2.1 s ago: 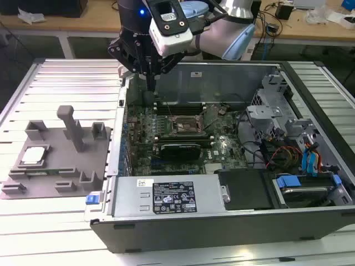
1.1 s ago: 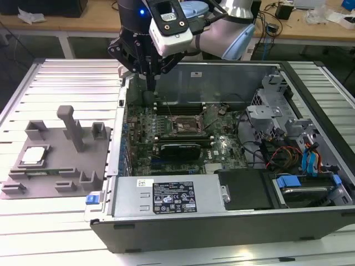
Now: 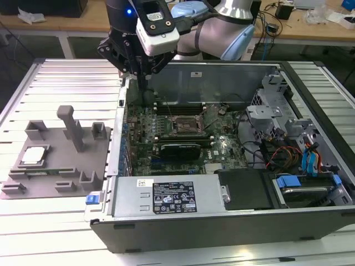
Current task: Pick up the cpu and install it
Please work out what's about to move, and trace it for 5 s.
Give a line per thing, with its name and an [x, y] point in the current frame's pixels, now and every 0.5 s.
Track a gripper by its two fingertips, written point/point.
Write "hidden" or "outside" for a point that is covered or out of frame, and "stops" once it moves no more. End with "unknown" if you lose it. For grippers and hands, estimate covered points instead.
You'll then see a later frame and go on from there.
gripper: [144, 91]/[143, 91] [135, 91]/[134, 91] [127, 92]/[127, 92] [120, 92]/[119, 92] [112, 92]/[112, 92] [103, 92]/[103, 92] [96, 93]/[95, 93] [91, 94]/[90, 94] [87, 95]/[87, 95] [80, 97]/[80, 97] [70, 98]/[70, 98]

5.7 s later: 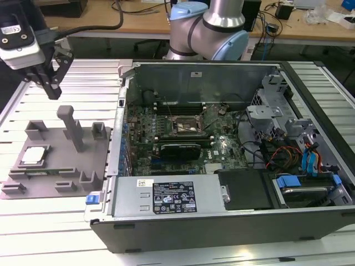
gripper: [59, 101]/[58, 101] [55, 105]/[55, 105] [52, 109]/[51, 109] [47, 113]/[46, 113] [38, 117]/[38, 117] [32, 121]/[32, 121] [28, 125]/[28, 125] [24, 129]/[24, 129] [23, 132]/[22, 132] stops

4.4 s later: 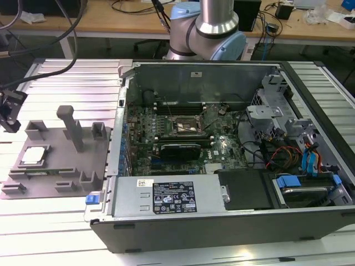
gripper: [20, 133]/[20, 133] [20, 133]/[20, 133] [20, 133]/[19, 133] [19, 133]/[19, 133] [20, 135]/[19, 135] [21, 138]/[21, 138] [23, 142]/[22, 142] [25, 145]/[25, 145] [27, 148]/[27, 148] [29, 151]/[29, 151] [32, 154]/[31, 154]

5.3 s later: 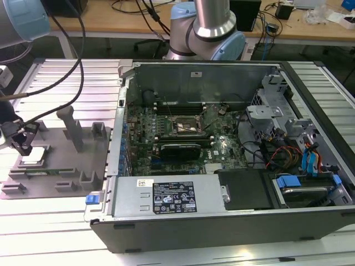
gripper: [32, 154]/[32, 154] [32, 154]/[32, 154] [38, 154]/[26, 155] [41, 154]/[22, 154] [44, 153]/[19, 154] [45, 156]/[21, 157] [47, 157]/[23, 158] [48, 156]/[24, 157] [48, 157]/[25, 158] stops

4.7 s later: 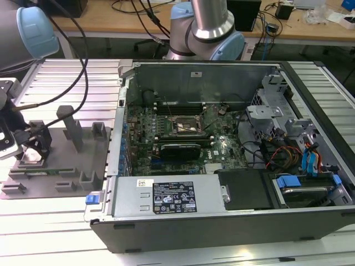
silver square CPU: [33, 155] [33, 155] [33, 155] [33, 155] [33, 155] [33, 155] [33, 155] [33, 155] [33, 154] [32, 153] [28, 149]

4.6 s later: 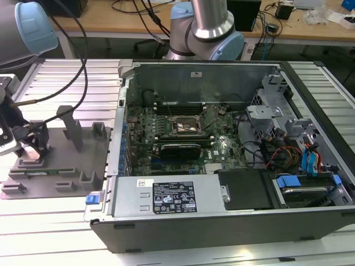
silver square CPU: [32, 153] [27, 148] [23, 142] [18, 136] [13, 130] [10, 126] [7, 121] [3, 115] [1, 108] [0, 103] hidden
gripper: [46, 155]/[28, 156] [44, 152]/[26, 153] [41, 146]/[21, 147] [34, 137]/[14, 138] [31, 132]/[10, 133] [29, 127]/[7, 128] [26, 123]/[4, 124] [23, 117]/[0, 118] [20, 112]/outside [15, 105]/outside [10, 97]/outside

